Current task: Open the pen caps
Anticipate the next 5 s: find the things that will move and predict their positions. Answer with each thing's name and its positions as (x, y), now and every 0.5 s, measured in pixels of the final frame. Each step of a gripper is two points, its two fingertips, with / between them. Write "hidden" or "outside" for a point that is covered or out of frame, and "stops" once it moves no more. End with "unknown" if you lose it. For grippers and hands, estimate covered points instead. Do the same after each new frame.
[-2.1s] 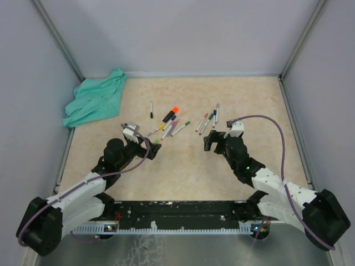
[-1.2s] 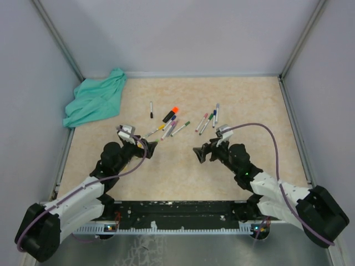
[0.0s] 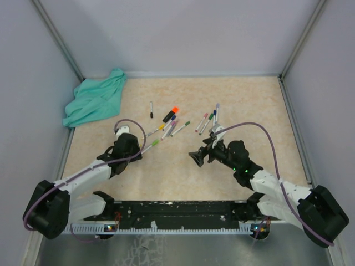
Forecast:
white pen body with yellow end: (131, 158) (131, 158) (132, 158) (133, 157) (138, 155) (142, 156) (145, 160) (148, 164) (151, 165) (151, 164) (151, 161)
yellow pen cap: (139, 147) (139, 147) hidden hidden (139, 138) (141, 140) (145, 144) (149, 148) (151, 149) (150, 148) (150, 145)
robot's left gripper: (130, 154)/(139, 152) (129, 154)/(136, 152) (130, 153)/(135, 152) (132, 153)/(132, 153) (133, 148)/(134, 148) (147, 147)/(147, 147) (146, 151)/(147, 151) (148, 156)/(148, 156) (151, 158)/(151, 158) (151, 156)/(151, 156) (151, 153)/(151, 154)
robot's right gripper: (189, 153)/(202, 141) (189, 153)/(202, 141) (189, 153)/(202, 141) (189, 154)/(202, 142) (186, 157)/(197, 144) (183, 162)/(191, 147) (184, 170)/(190, 154) (187, 178)/(194, 164) (185, 181)/(192, 165) (158, 182)/(168, 166) (143, 168)/(153, 157)

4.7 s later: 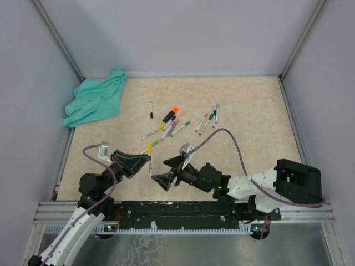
white pen body with yellow end: (150, 163) (152, 160) (151, 160) (153, 165) (155, 170) (157, 174) (156, 175) (156, 176) (162, 183) (171, 178) (176, 175)
yellow pen cap: (149, 147) (151, 144) (149, 145) (150, 150) (150, 155) (151, 161) (150, 161) (149, 158) (141, 135) hidden hidden
robot's left gripper: (149, 155)/(149, 156) (151, 152)/(152, 153) (150, 152)/(150, 153) (149, 151)/(153, 159) (154, 156)/(158, 161) (156, 160)/(156, 161) (157, 161)/(157, 161) (155, 159)/(155, 159) (145, 132)/(145, 132) (138, 144)/(138, 144) (127, 147)/(127, 147)
robot's right gripper: (152, 176)/(163, 162) (144, 167)/(152, 158) (147, 165)/(148, 164) (156, 174)/(156, 173) (157, 178)/(158, 177) (154, 180)/(155, 179) (147, 179)/(150, 175) (147, 177)/(148, 176) (154, 185)/(154, 184) (162, 178)/(163, 178) (171, 176)/(171, 176)

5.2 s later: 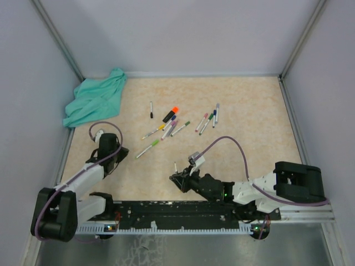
white pen body with yellow end: (177, 175) (177, 175) (172, 176) (156, 176) (134, 173) hidden (134, 179) stops
robot's left gripper: (126, 150)/(126, 150) (120, 153)/(122, 151) (117, 154)/(122, 148) (107, 127)/(118, 119) (90, 128)/(108, 123) (90, 129)/(109, 124) (90, 129)/(109, 124) (91, 128)/(109, 124) (95, 128)/(114, 126) (122, 132)/(135, 134) (139, 141)/(149, 143)
robot's right gripper: (171, 176)/(172, 175) (171, 176)/(172, 175) (171, 177)/(172, 176) (149, 177)/(149, 176) (133, 176)/(134, 175) (134, 178)/(135, 177) (132, 178)/(135, 177) (130, 178)/(136, 176) (135, 181)/(141, 178) (152, 176)/(157, 173) (166, 170)/(170, 168)

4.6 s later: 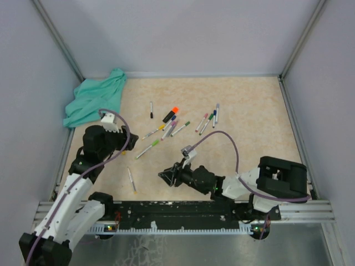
white pen body with light green end: (145, 151) (145, 151) (145, 151) (146, 151) (146, 152) (147, 152) (148, 152) (149, 153) (150, 152) (151, 150) (157, 158)
robot's left gripper: (127, 135)/(138, 136) (140, 146)/(151, 148) (142, 150)/(151, 152) (142, 152)/(150, 153) (144, 153)/(148, 154) (144, 154)/(148, 155) (148, 155)/(148, 155) (147, 155)/(149, 156) (148, 156)/(148, 156) (151, 153)/(151, 153) (158, 158)/(158, 158)
robot's right gripper: (159, 173)/(163, 170) (166, 169)/(169, 167) (166, 168)/(169, 166) (165, 169)/(169, 167) (165, 169)/(169, 167) (165, 169)/(168, 167) (165, 169)/(168, 167) (165, 169)/(168, 166) (164, 168)/(168, 166) (162, 169)/(167, 166) (167, 169)/(174, 166)

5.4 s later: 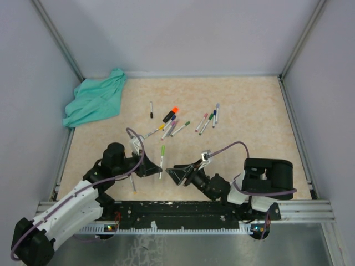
white pen body with light green end: (161, 166) (171, 174) (171, 171) (170, 169) (169, 170) (169, 171) (169, 172) (170, 172) (166, 172) (154, 174) (142, 174)
light green pen cap: (163, 150) (174, 159) (174, 156) (171, 154) (169, 155) (169, 156) (169, 155) (170, 155) (164, 141) (145, 116) (132, 121)
robot's left gripper: (162, 170)/(162, 170) (170, 178)/(170, 178) (171, 175)/(171, 175) (170, 173)/(170, 173) (165, 169)/(170, 174) (154, 152)/(166, 156) (162, 156)/(171, 157) (171, 158)/(171, 158) (172, 156)/(172, 156) (149, 106)/(149, 106) (127, 124)/(127, 124)
robot's right gripper: (167, 169)/(174, 165) (167, 167)/(172, 165) (168, 167)/(171, 166) (167, 166)/(168, 166) (166, 167)/(167, 166) (165, 168)/(166, 168) (165, 168)/(166, 168) (165, 168)/(166, 168) (160, 168)/(160, 168) (147, 180)/(148, 179) (137, 176)/(138, 175)

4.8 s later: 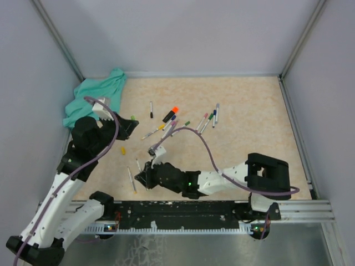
white pen body with light green end: (142, 174) (141, 175) (140, 176) (139, 177) (139, 178) (139, 178) (139, 179) (134, 181) (134, 181) (136, 180) (138, 179)
light green pen cap: (134, 119) (129, 124) (124, 128) (119, 133) hidden hidden hidden hidden (131, 150) stops
robot's left gripper: (136, 121)/(136, 121) (122, 135)/(122, 135) (120, 134)/(120, 134) (121, 134)/(121, 134) (123, 135)/(123, 135) (131, 142)/(131, 142) (131, 151)/(131, 151) (130, 151)/(133, 151) (127, 150)/(133, 149) (132, 133)/(145, 133) (143, 129)/(155, 132)
robot's right gripper: (137, 176)/(138, 176) (144, 179)/(146, 179) (139, 177)/(140, 176) (136, 178)/(139, 176) (141, 177)/(145, 174) (154, 174)/(158, 172) (159, 170)/(162, 168) (159, 169)/(163, 168) (161, 169)/(164, 167) (165, 167)/(169, 165) (169, 166)/(173, 165)

